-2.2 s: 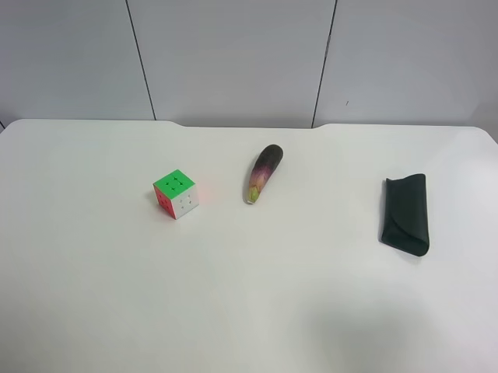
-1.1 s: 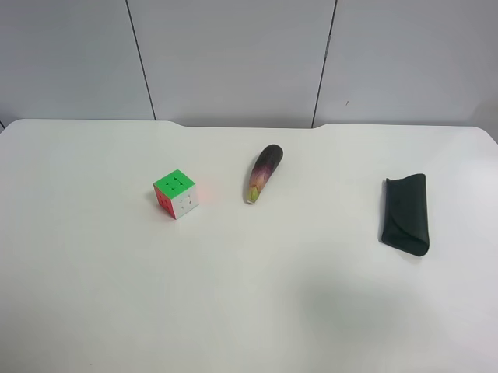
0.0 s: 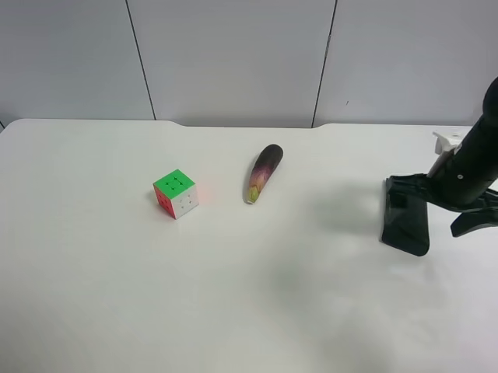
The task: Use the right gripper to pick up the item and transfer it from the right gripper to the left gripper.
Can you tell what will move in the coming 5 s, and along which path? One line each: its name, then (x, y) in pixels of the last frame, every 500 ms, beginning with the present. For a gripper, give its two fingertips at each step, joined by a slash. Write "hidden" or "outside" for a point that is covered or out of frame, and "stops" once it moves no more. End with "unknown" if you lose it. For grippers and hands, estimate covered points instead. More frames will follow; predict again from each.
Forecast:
black leather glasses case: (405, 214) (405, 214) (405, 214) (410, 213) (410, 200) (385, 185) (332, 196) (280, 214) (233, 199) (199, 193) (177, 202)
left gripper: outside outside outside outside outside outside outside outside (55, 247)/(20, 272) (103, 205)/(61, 243) (132, 166)/(104, 224)
right gripper: (393, 212)/(454, 235) (378, 231)/(438, 241) (374, 232)/(430, 242) (389, 231)/(431, 235) (392, 222)/(433, 221) (375, 216)/(410, 202) (338, 234)/(363, 206) (303, 259)/(320, 222) (265, 250)/(283, 208) (239, 247)/(258, 200) (224, 261)/(242, 208)

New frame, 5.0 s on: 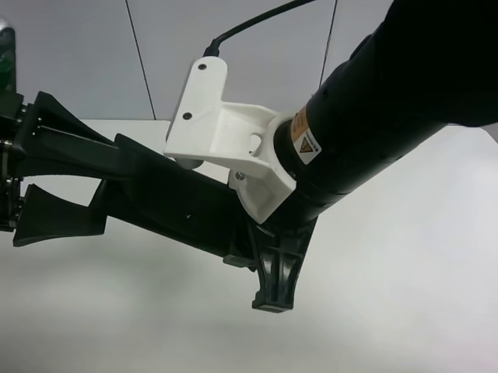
black leather glasses case: (180, 201) (142, 212) (140, 204) (139, 197) stops
left gripper: (132, 167)/(104, 224) (134, 159)/(100, 223) (131, 164)/(105, 210) (127, 169)/(110, 196) (126, 171)/(111, 191) stops
right gripper: (226, 260)/(244, 207) (192, 278)/(215, 213) (177, 288)/(206, 197) (163, 298)/(196, 181) (184, 297)/(215, 175) (283, 294)/(304, 170) (431, 325)/(436, 192) (492, 369)/(489, 232) outside outside outside

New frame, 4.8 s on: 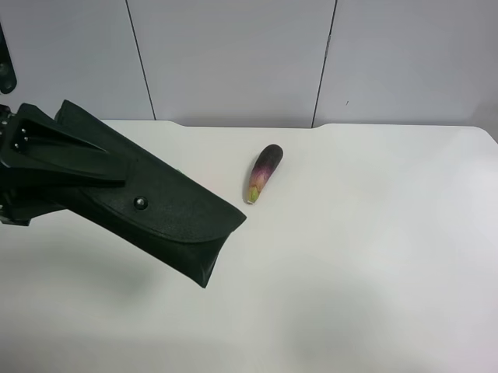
black leather glasses case: (138, 195) (136, 195) (131, 191) (122, 176) (111, 151) (101, 127) (97, 129) (96, 145) (95, 162) (105, 181) (105, 181)
left gripper: (126, 173)/(111, 192) (127, 174)/(111, 193) (126, 174)/(111, 191) (120, 162)/(107, 177) (110, 141)/(100, 153) (100, 119)/(93, 129) (96, 116)/(83, 129) (94, 122)/(72, 143) (92, 129)/(61, 156) (67, 115)/(19, 136) (39, 96)/(0, 119)

